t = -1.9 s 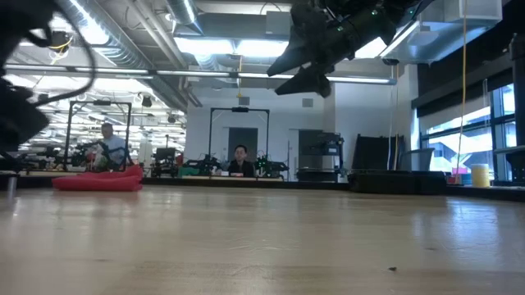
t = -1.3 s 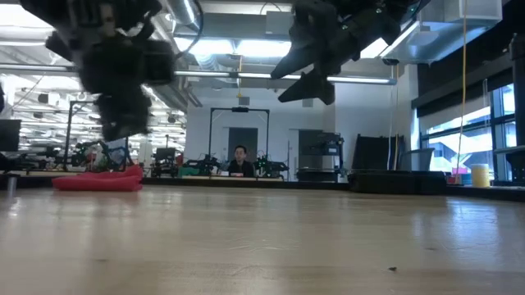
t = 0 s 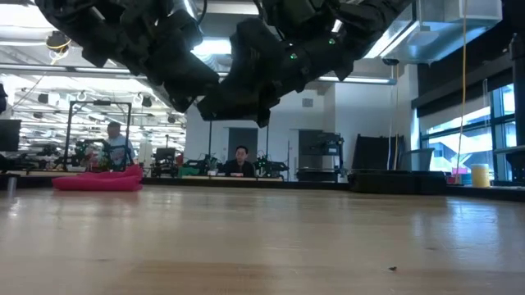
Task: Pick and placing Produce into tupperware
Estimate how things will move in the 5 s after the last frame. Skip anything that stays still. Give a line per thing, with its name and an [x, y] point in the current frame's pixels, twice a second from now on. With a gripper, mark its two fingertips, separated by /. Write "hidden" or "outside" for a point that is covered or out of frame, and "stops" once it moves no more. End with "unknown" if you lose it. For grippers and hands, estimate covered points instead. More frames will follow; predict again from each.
dark cherry: [212, 89] [214, 93] [212, 95] [278, 106] [343, 118] [398, 131] [411, 149] [419, 160] hidden hidden hidden
robot's left gripper: [220, 87]/[217, 79] [220, 90]/[217, 81] [217, 94]/[214, 85] [221, 101]/[218, 87] [223, 106]/[222, 95] [223, 108]/[223, 98] [220, 112]/[220, 103] [218, 115]/[217, 107] [218, 115]/[217, 107] [218, 115]/[217, 107] [217, 86]/[215, 76]
robot's right gripper: [198, 107]/[202, 116] [202, 116]/[202, 116] [210, 113]/[210, 113] [245, 148]/[245, 148] [354, 120]/[354, 120] [415, 139]/[415, 139] [425, 156]/[426, 156] [433, 160]/[435, 159] [434, 160]/[435, 159] [432, 160]/[441, 157] [391, 124]/[402, 123]

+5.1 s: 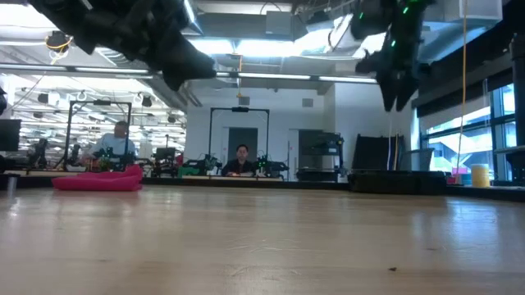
robot's left gripper: [216, 74]/[213, 65] [199, 62]/[196, 54] [186, 53]/[183, 45] [159, 52]/[156, 44] [149, 64]/[146, 56] [146, 81]/[144, 74] stops
robot's right gripper: [388, 114]/[398, 114] [383, 83]/[389, 86] [401, 78]/[403, 84] [417, 61]/[418, 69] [408, 62]/[408, 68] [402, 76]/[401, 82] [400, 84]/[400, 89] [402, 99]/[407, 99] stops

